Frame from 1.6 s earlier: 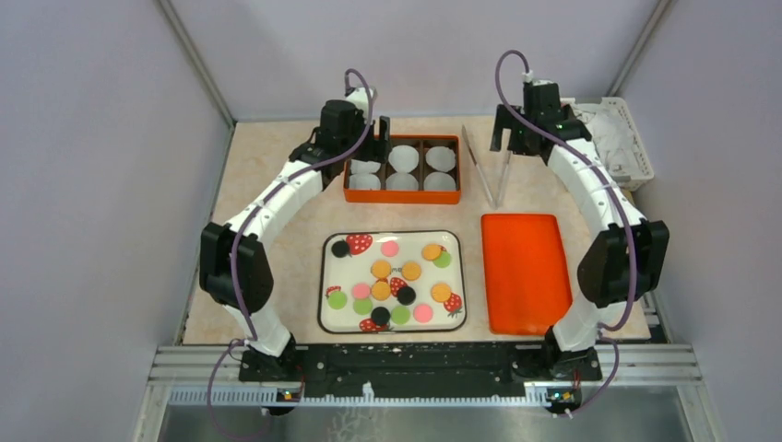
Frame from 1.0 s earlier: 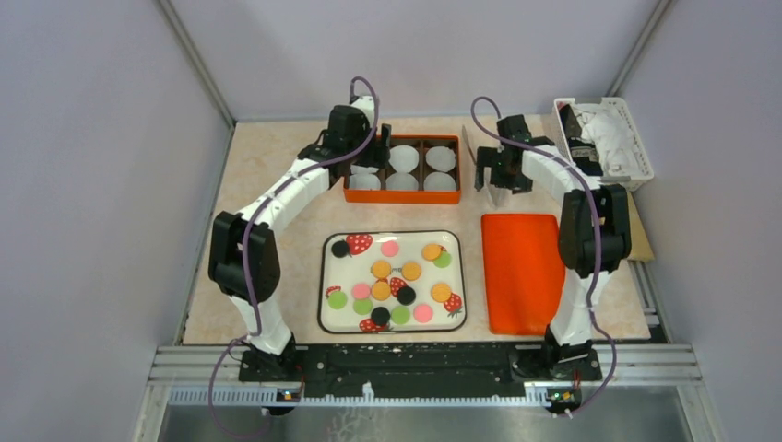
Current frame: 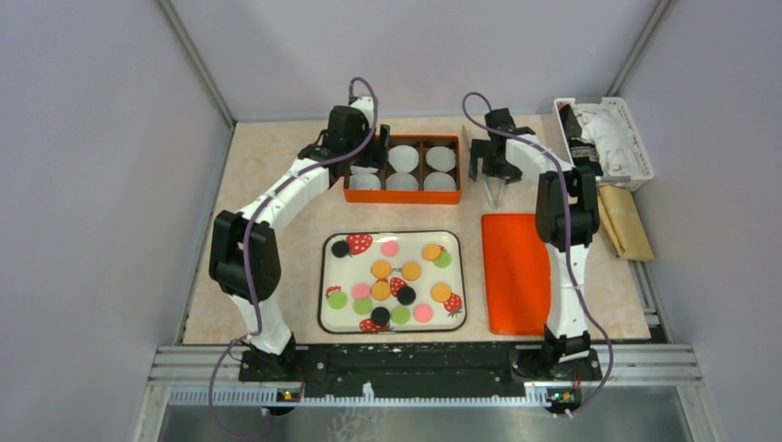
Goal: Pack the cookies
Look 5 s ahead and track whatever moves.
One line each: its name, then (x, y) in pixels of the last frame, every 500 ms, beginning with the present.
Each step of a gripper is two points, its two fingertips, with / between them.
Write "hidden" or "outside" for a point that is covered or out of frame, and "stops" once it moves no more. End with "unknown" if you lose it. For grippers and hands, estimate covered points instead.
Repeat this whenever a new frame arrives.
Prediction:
metal tongs: (490, 168) (491, 155) (491, 142) (485, 149) (475, 171) (464, 192) (436, 238) (427, 269) (426, 276) (422, 270) (414, 255)
robot's left gripper: (360, 152)/(387, 156) (362, 152)/(388, 157) (362, 152)/(388, 157) (364, 153)/(390, 157) (362, 152)/(388, 156) (354, 155)/(381, 155) (330, 165)/(357, 159) (334, 172)/(361, 165) (336, 175)/(363, 169) (334, 175)/(360, 168) (329, 172)/(355, 164)
robot's right gripper: (475, 181)/(506, 183) (486, 179)/(494, 179) (487, 156)/(496, 156) (486, 150)/(500, 151) (484, 168)/(496, 169) (468, 193)/(480, 190) (431, 254)/(442, 247) (430, 279)/(442, 272) (428, 283)/(441, 275) (426, 280)/(437, 273) (416, 261)/(427, 254)

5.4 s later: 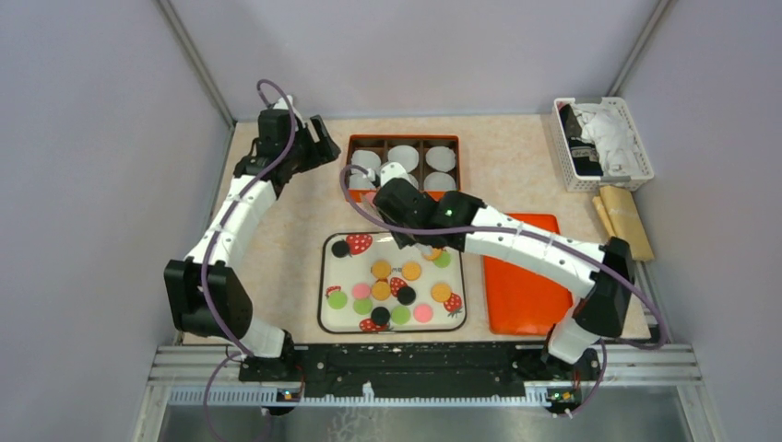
metal tongs: (398, 227) (389, 199) (381, 175) (387, 178) (393, 181) (397, 180) (399, 175) (401, 169) (403, 161) (403, 156) (408, 147)
pink cookie: (370, 200) hidden hidden hidden (368, 166) (368, 164) (369, 162) (369, 159) (371, 158) stops
robot's left gripper: (314, 160)/(339, 150) (315, 159)/(340, 150) (316, 164)/(341, 155) (320, 164)/(345, 155) (323, 167)/(347, 158) (325, 167)/(349, 159) (327, 169)/(349, 161) (329, 170)/(351, 162) stops
robot's right gripper: (400, 230)/(411, 223) (391, 181)/(401, 176) (385, 186)/(395, 180) (379, 181)/(396, 171) (388, 196)/(405, 185) (398, 188)/(415, 177) (400, 191)/(417, 180) (403, 183)/(419, 173) (405, 166)/(422, 156) (406, 176)/(420, 167) (412, 173)/(416, 171)

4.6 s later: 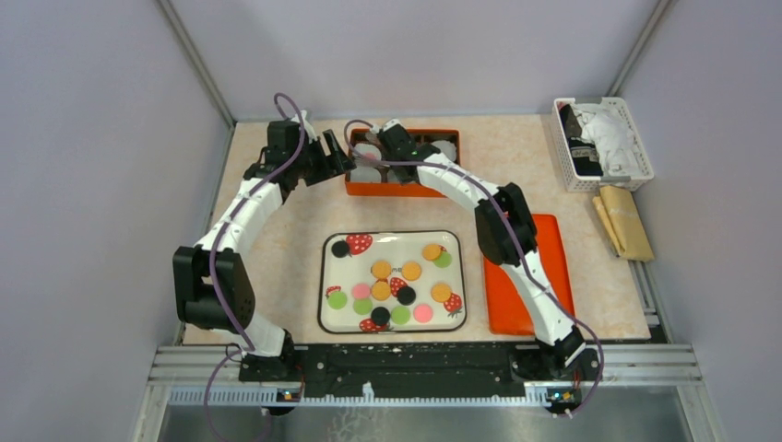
metal tongs: (403, 154) (410, 145) (416, 136) (439, 141) (474, 158) (505, 172) stops
orange compartment box: (402, 162) (404, 165) (405, 167) (406, 168) (406, 168) (406, 168) (406, 168) (405, 169) (403, 175) (400, 184) (400, 185)
pink cookie: (375, 156) (375, 156) (375, 156) (375, 156) (375, 156) (375, 156) (375, 156) (375, 157) (373, 163) (370, 172) (369, 173)
robot's left gripper: (332, 173)/(354, 165) (333, 176)/(355, 168) (333, 177)/(355, 169) (333, 177)/(355, 169) (334, 177)/(355, 169) (335, 176)/(356, 168) (345, 172)/(345, 172) (338, 164)/(338, 164) (338, 166)/(338, 166) (343, 167)/(343, 167) (353, 189)/(353, 189)
robot's right gripper: (409, 174)/(420, 168) (411, 173)/(415, 170) (412, 165)/(413, 164) (437, 143)/(438, 143) (494, 167)/(495, 167) (487, 180)/(501, 180) (459, 162)/(460, 162) (392, 171)/(392, 171) (395, 198)/(395, 198) (402, 205)/(402, 205) (422, 178)/(422, 178)

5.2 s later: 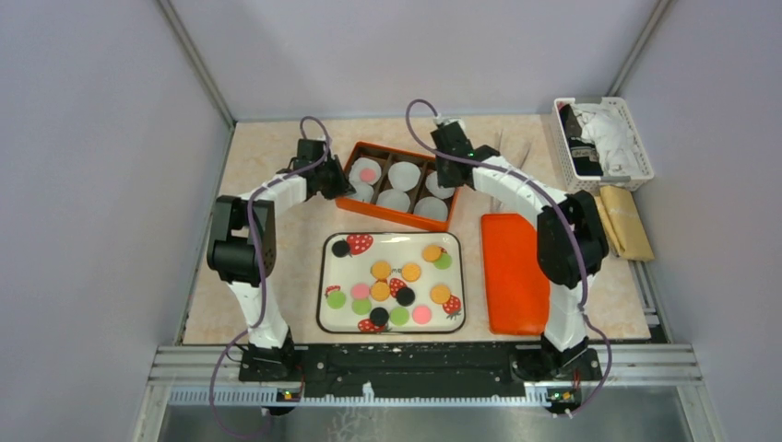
metal tongs: (505, 172) (505, 172) (505, 172) (504, 171) (504, 169) (501, 167) (501, 155) (502, 154) (504, 157) (499, 163) (482, 177)
robot's left gripper: (355, 191)/(355, 191) (356, 186)/(356, 186) (352, 170)/(352, 170) stops
robot's right gripper: (447, 180)/(448, 180) (481, 175)/(499, 176) (497, 183)/(517, 186) (494, 184)/(513, 189) (494, 177)/(512, 182) (497, 177)/(502, 178) (493, 158)/(502, 160) (497, 162)/(507, 164) (500, 171)/(510, 172) (492, 170)/(502, 170) (487, 177)/(501, 176)

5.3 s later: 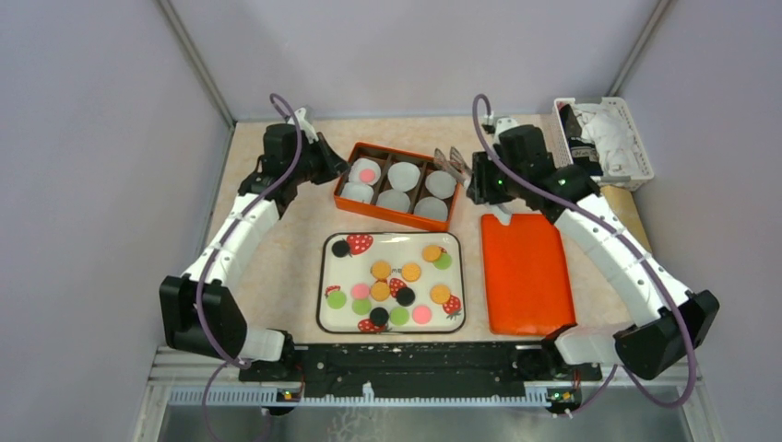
metal tongs: (473, 186) (447, 228) (426, 270) (423, 288) (419, 289) (415, 285) (413, 281) (410, 275) (398, 235) (385, 205) (379, 210)
orange cookie: (381, 269) (381, 269) (381, 269) (381, 269) (380, 267) (380, 263) (381, 259) (381, 253) (372, 211) (362, 181) (356, 187)
robot's left gripper: (349, 165)/(349, 165) (340, 157)/(340, 157) (337, 159)/(338, 159) (337, 160)/(338, 159) (337, 160)/(338, 159) (337, 160)/(338, 159) (337, 160)/(338, 159) (337, 160)/(338, 160) (336, 160)/(337, 160) stops
robot's right gripper: (470, 192)/(483, 189) (427, 246)/(438, 238) (418, 281)/(428, 272) (424, 296)/(434, 287) (421, 297)/(432, 288) (414, 295)/(425, 286) (411, 295)/(423, 286) (411, 282)/(421, 274) (399, 243)/(411, 235) (385, 212)/(396, 204) (379, 214)/(389, 207)

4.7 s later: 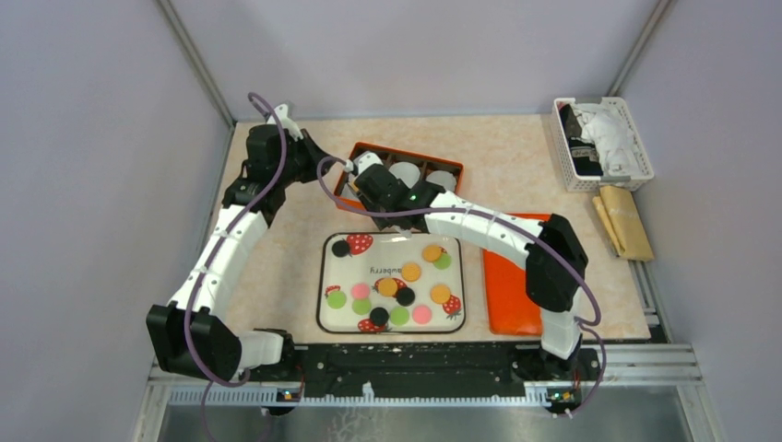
metal tongs: (379, 210) (379, 210) (378, 211) (384, 233) (392, 261) (387, 273) (372, 266) (381, 246) (397, 224) (414, 203) (419, 195)
black cookie: (341, 248) (341, 248) (341, 248) (341, 248) (341, 248) (341, 248) (339, 246) (350, 224) (374, 202) (399, 181) (407, 173)
robot's left gripper: (332, 159)/(333, 159) (330, 159)/(331, 159) (301, 146)/(304, 145) (298, 146)/(301, 145) (313, 151)/(315, 150) (307, 151)/(311, 149) stops
robot's right gripper: (380, 215)/(391, 207) (378, 215)/(389, 207) (375, 215)/(389, 205) (381, 222)/(394, 213) (398, 274)/(411, 263) (389, 287)/(401, 276) (371, 275)/(381, 266) (380, 248)/(389, 240) (430, 185)/(442, 181) (423, 199)/(434, 194) (420, 198)/(435, 192)

